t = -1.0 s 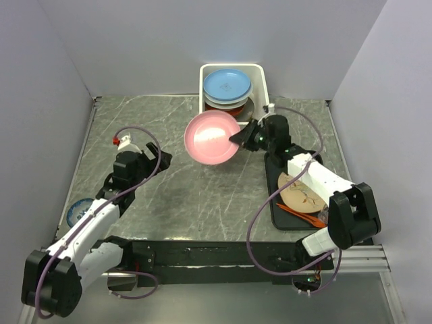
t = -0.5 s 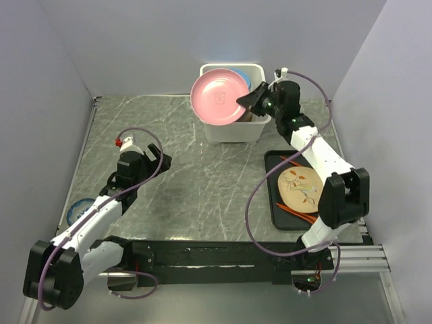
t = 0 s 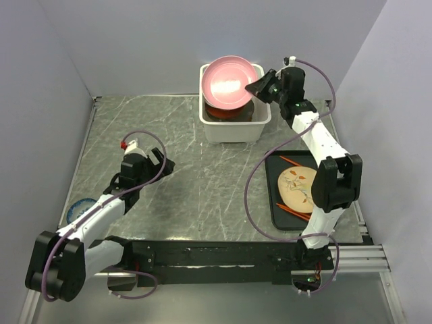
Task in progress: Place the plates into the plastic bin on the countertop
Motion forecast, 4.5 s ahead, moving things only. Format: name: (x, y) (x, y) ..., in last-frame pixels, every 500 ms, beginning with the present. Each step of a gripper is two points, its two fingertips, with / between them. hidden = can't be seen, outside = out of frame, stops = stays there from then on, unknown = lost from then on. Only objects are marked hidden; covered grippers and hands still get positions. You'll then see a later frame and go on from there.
pink plate: (230, 83) (229, 80) (231, 73) (231, 76) (231, 76) (230, 81) stops
robot's left gripper: (156, 171)/(173, 163) (155, 173)/(173, 164) (154, 177)/(173, 168) (154, 176)/(173, 168) (154, 176)/(173, 168) (154, 176)/(173, 168) (154, 175)/(173, 167) (155, 174)/(173, 166) (156, 162)/(175, 155) (155, 157)/(175, 150)
robot's right gripper: (246, 88)/(248, 89) (246, 86)/(247, 87) (248, 80)/(249, 81) (246, 82)/(247, 83) (246, 82)/(247, 83) (244, 80)/(248, 84) (245, 81)/(255, 91) (253, 73)/(267, 83) (268, 116)/(285, 125) (275, 162)/(294, 171)

